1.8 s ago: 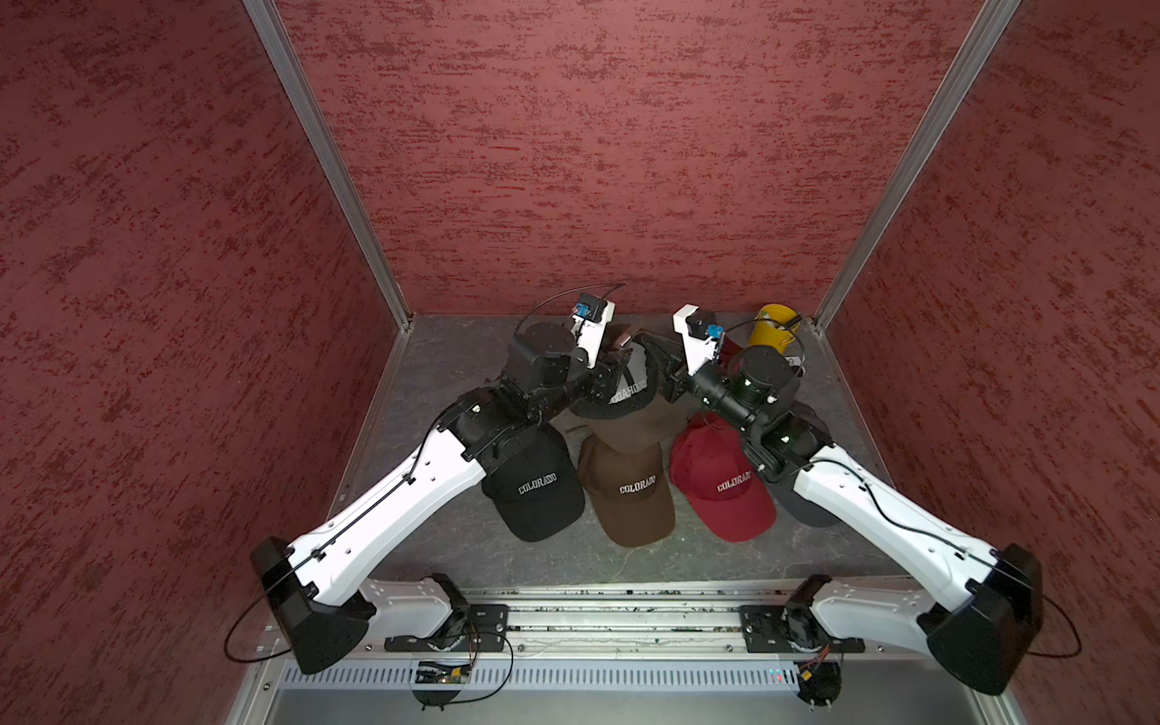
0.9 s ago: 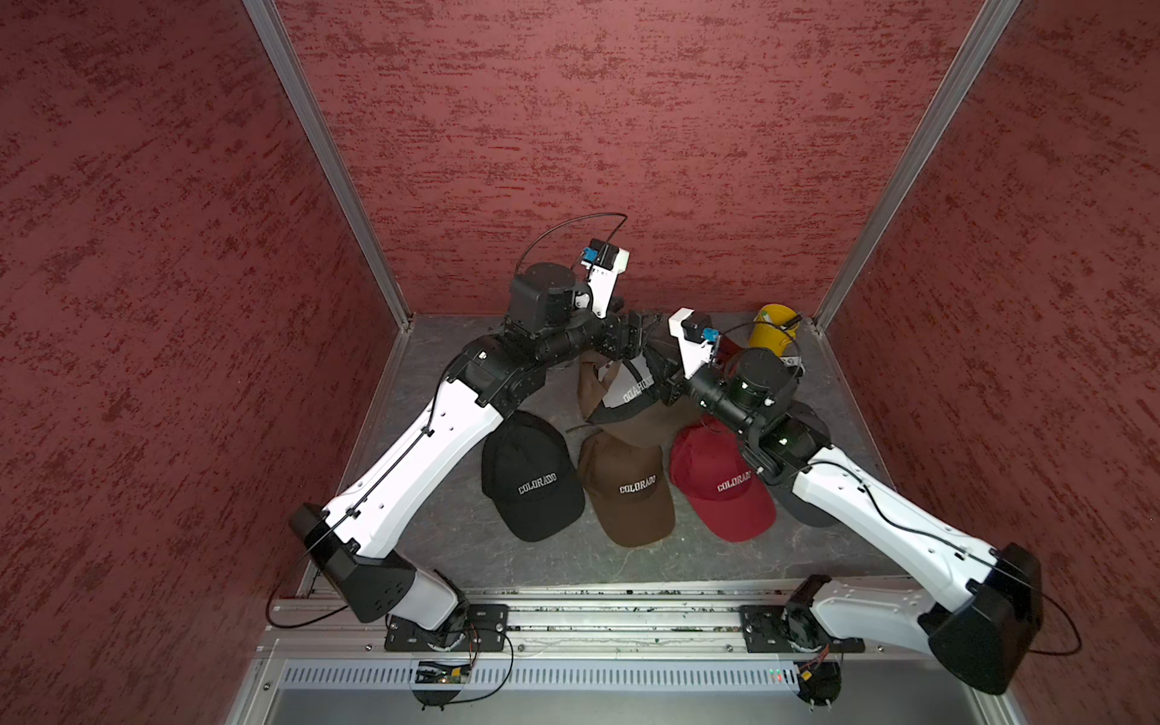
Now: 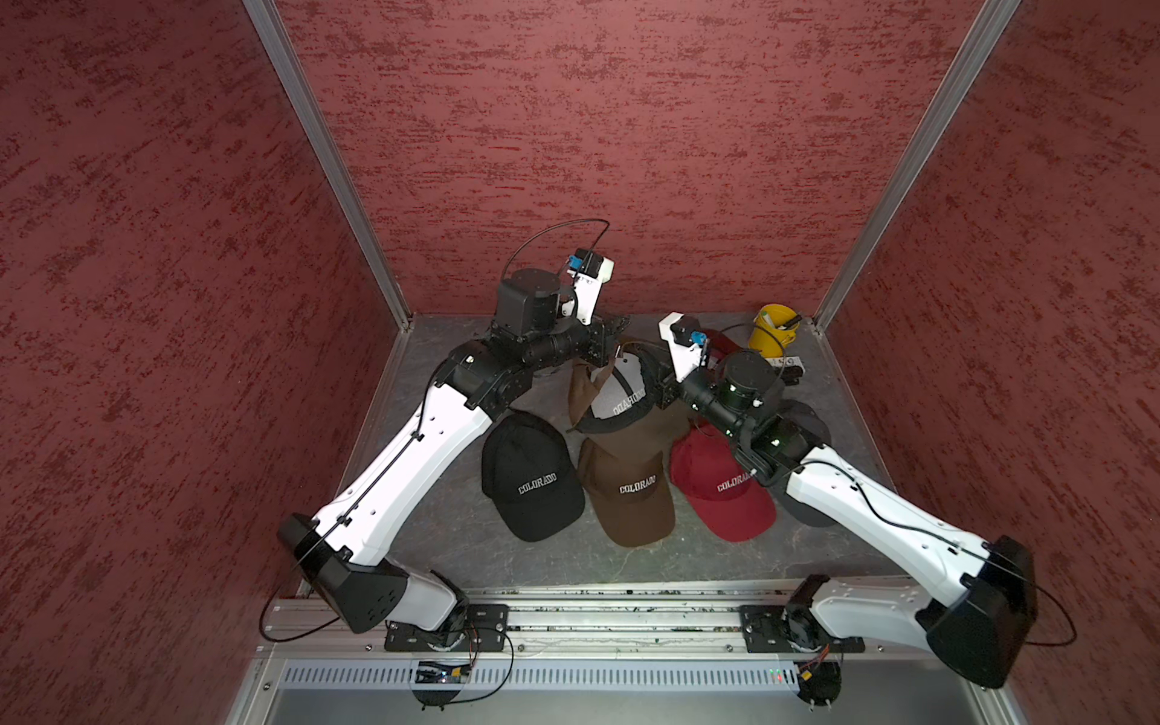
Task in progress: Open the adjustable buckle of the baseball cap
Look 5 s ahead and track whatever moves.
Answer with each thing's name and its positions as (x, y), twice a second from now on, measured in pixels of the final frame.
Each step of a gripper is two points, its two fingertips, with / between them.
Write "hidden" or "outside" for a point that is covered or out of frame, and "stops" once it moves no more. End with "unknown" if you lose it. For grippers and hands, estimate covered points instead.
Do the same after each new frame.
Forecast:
brown baseball cap: (629, 393) (634, 384) (633, 372) (628, 368) (625, 368) (623, 372) (621, 376) (619, 380) (619, 384) (628, 383) (641, 364)
left gripper: (627, 323)/(627, 333) (609, 337)/(611, 344) (593, 333)/(591, 352) (583, 355)/(582, 376) (591, 360)/(593, 377) (614, 355)/(620, 364) (619, 352)/(625, 361) (624, 348)/(630, 357) (628, 345)/(633, 355) (625, 353)/(631, 362) (606, 357)/(608, 372)
right gripper: (640, 346)/(636, 353) (643, 339)/(640, 346) (638, 328)/(634, 335) (637, 319)/(633, 326) (631, 319)/(628, 326) (629, 321)/(625, 328) (630, 328)/(627, 335) (632, 335)/(628, 342) (634, 338)/(630, 345) (641, 331)/(638, 338) (656, 308)/(652, 316)

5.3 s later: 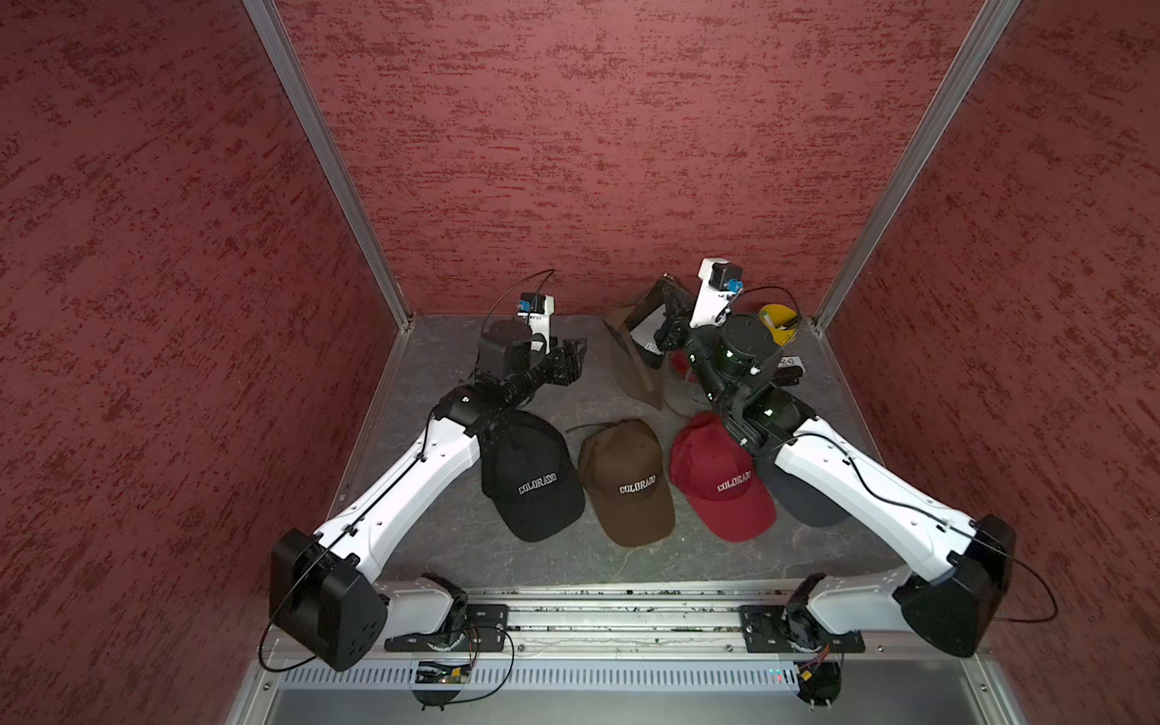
brown baseball cap: (645, 341) (645, 336) (645, 332) (645, 335) (641, 338) (621, 343) (618, 356) (608, 366) (595, 373) stops
left gripper: (585, 343)/(582, 368) (630, 380)/(622, 402) (662, 407)/(653, 426) (649, 394)/(646, 410) (631, 381)/(633, 393) (603, 367)/(602, 379) (598, 370)/(596, 382) (593, 376)/(590, 389) (590, 386)/(587, 399) (591, 389)/(589, 406) (601, 376)/(601, 401)
right gripper: (667, 290)/(662, 297) (662, 292)/(657, 299) (657, 293)/(651, 301) (650, 291)/(645, 300) (645, 289)/(639, 300) (648, 294)/(643, 311) (672, 330)/(667, 351) (693, 350)/(688, 376) (709, 347)/(704, 376) (725, 346)/(718, 374) (743, 348)/(737, 371)

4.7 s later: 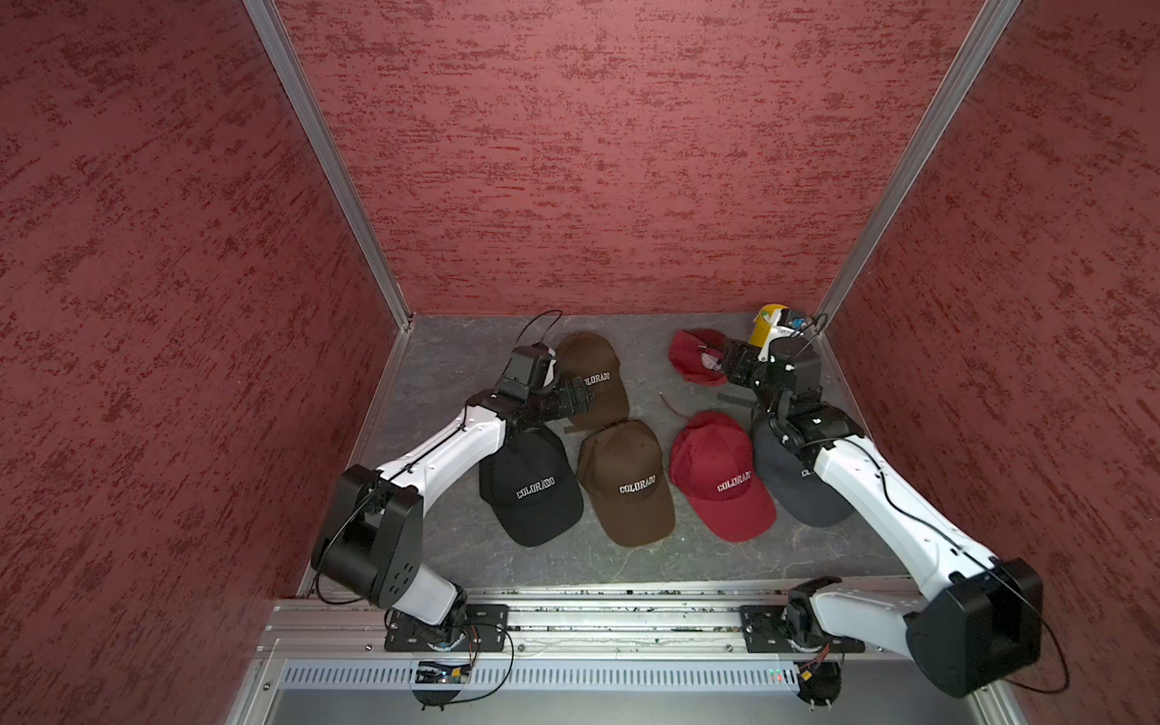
red baseball cap: (705, 355) (705, 355) (705, 355) (710, 361) (718, 373) (721, 361) (717, 338) (696, 357) (672, 373) (671, 377) (663, 379)
left gripper: (593, 386)/(591, 406) (607, 370)/(607, 397) (598, 372)/(596, 399) (593, 372)/(591, 400) (598, 371)/(596, 399) (623, 370)/(619, 397) (671, 372)/(656, 401) (691, 378)/(671, 404) (698, 384)/(676, 408) (694, 393)/(672, 415) (688, 389)/(667, 413)
right gripper: (729, 346)/(721, 373) (752, 350)/(747, 370) (747, 344)/(743, 361) (748, 351)/(745, 360) (753, 355)/(749, 362) (760, 349)/(758, 356) (762, 332)/(759, 339) (732, 336)/(729, 343) (714, 346)/(712, 353) (703, 343)/(701, 350) (694, 343)/(692, 350)

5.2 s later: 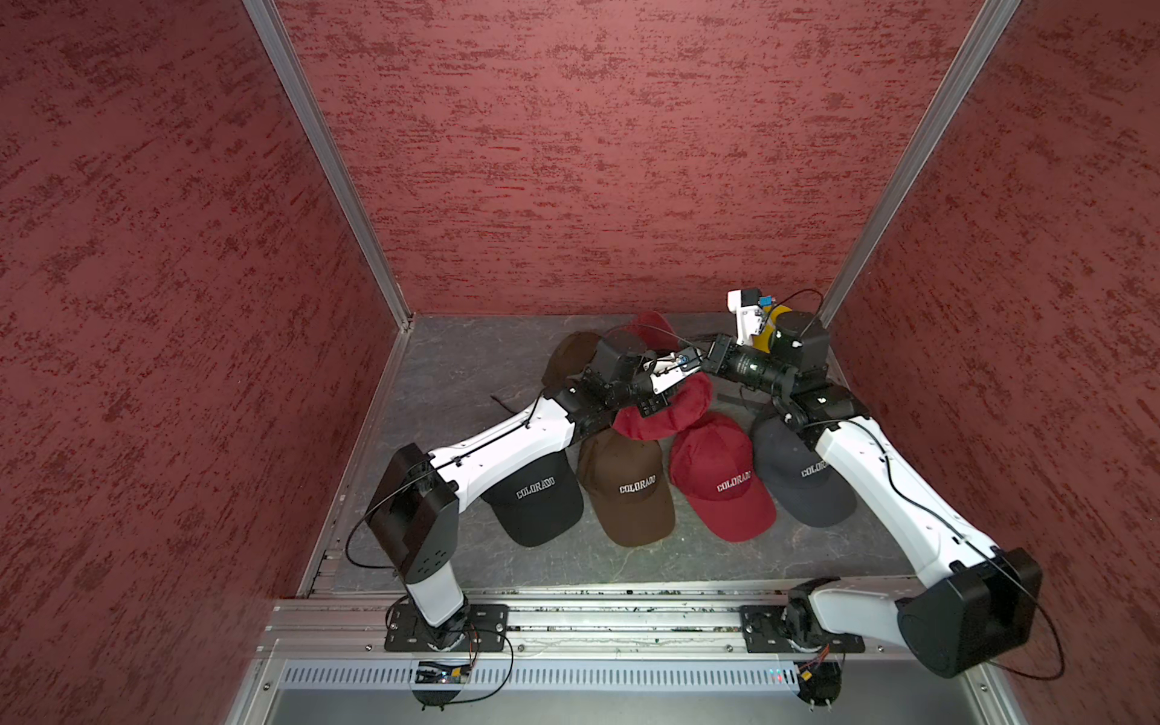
red baseball cap: (660, 379) (650, 376) (640, 373) (652, 375) (620, 357) (596, 344) (605, 352) (612, 356) (626, 363) (643, 362) (649, 363)
left gripper: (685, 386)/(665, 411) (679, 376)/(665, 394) (672, 366)/(665, 377) (656, 332)/(654, 343) (631, 312)/(633, 322) (612, 295)/(617, 306) (618, 296)/(624, 307) (626, 303)/(631, 314) (619, 319)/(624, 332) (614, 338)/(616, 358) (633, 360)/(627, 382)
right gripper: (691, 343)/(689, 350) (677, 334)/(676, 343) (663, 326)/(663, 335) (665, 294)/(669, 317) (657, 330)/(666, 359) (643, 361)/(656, 395) (614, 369)/(628, 397) (637, 362)/(642, 384) (665, 371)/(665, 383) (672, 362)/(672, 373) (666, 357)/(666, 368)

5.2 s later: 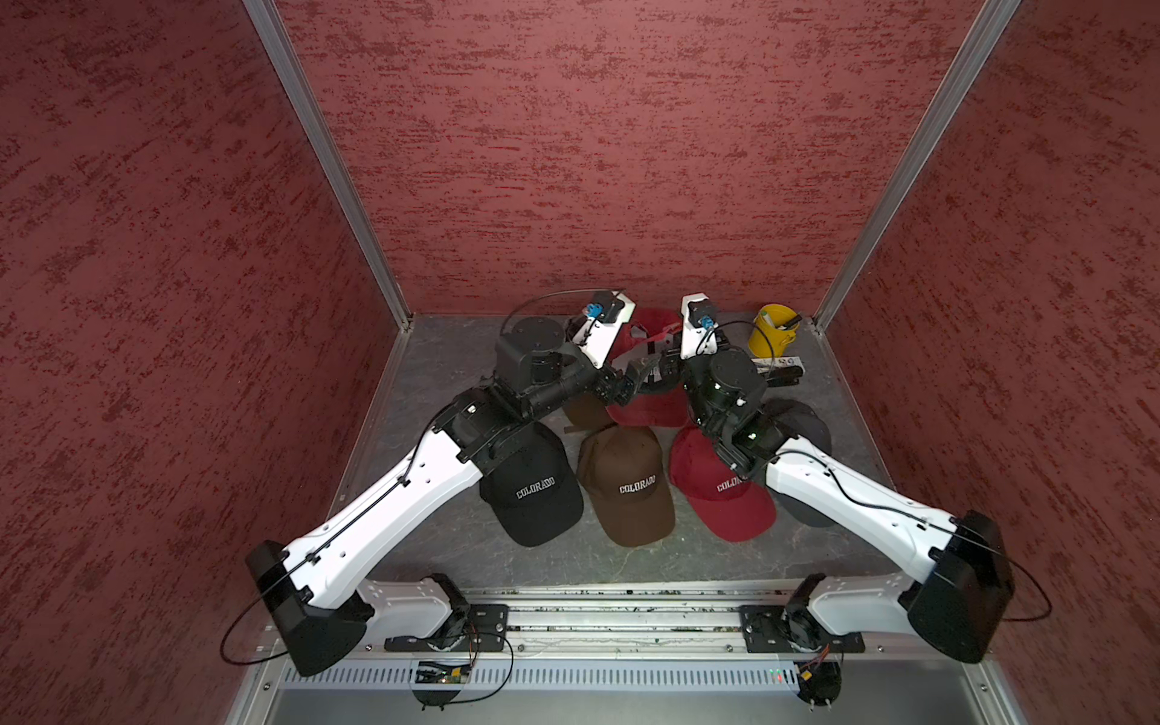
left gripper: (645, 368)/(636, 390) (672, 370)/(662, 390) (659, 370)/(648, 391) (647, 370)/(636, 391) (647, 368)/(636, 389) (651, 364)/(642, 384) (655, 360)/(647, 379) (659, 358)/(653, 375) (663, 357)/(659, 371) (674, 352)/(671, 364) (689, 344)/(687, 355)
right gripper: (663, 359)/(663, 370) (667, 362)/(667, 373) (666, 366)/(666, 377) (665, 370)/(665, 381) (668, 372)/(667, 382) (674, 376)/(673, 387) (681, 381)/(679, 391) stops

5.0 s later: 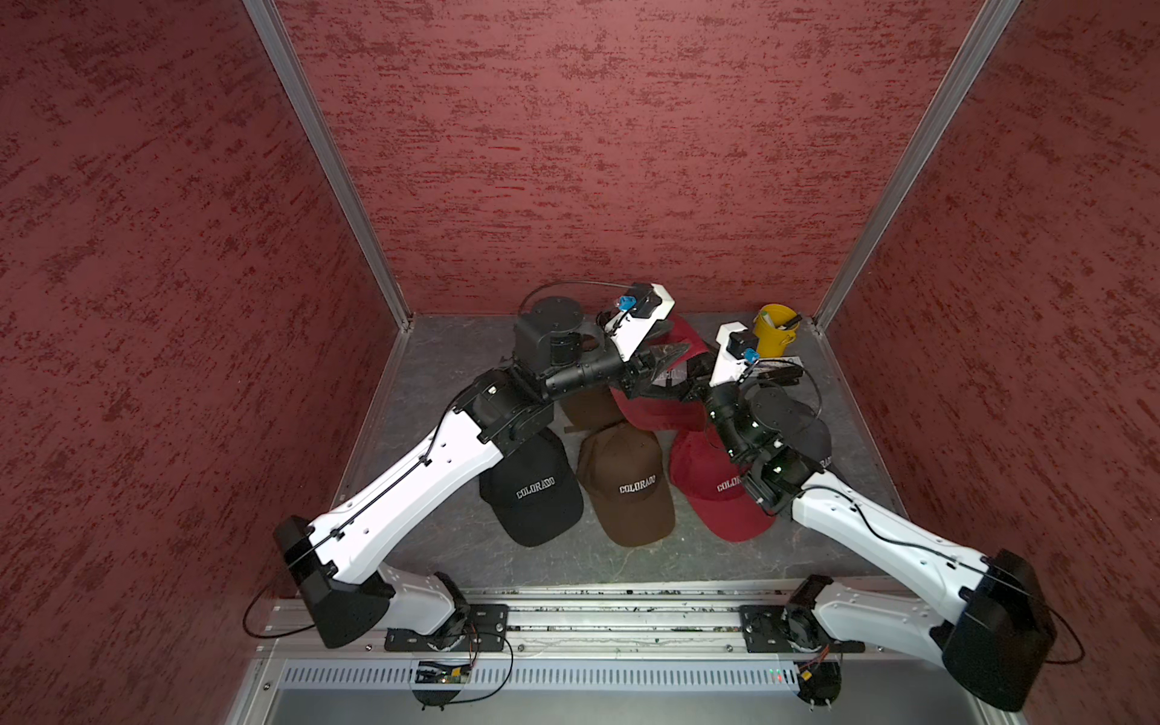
left gripper: (689, 344)/(687, 355) (686, 348)/(683, 360) (683, 352)/(680, 364) (680, 343)/(678, 357) (674, 344)/(672, 359) (682, 347)/(679, 360) (679, 347)/(677, 359) (660, 340)/(660, 351) (656, 336)/(656, 347) (644, 351)/(642, 362) (660, 376)/(657, 386)

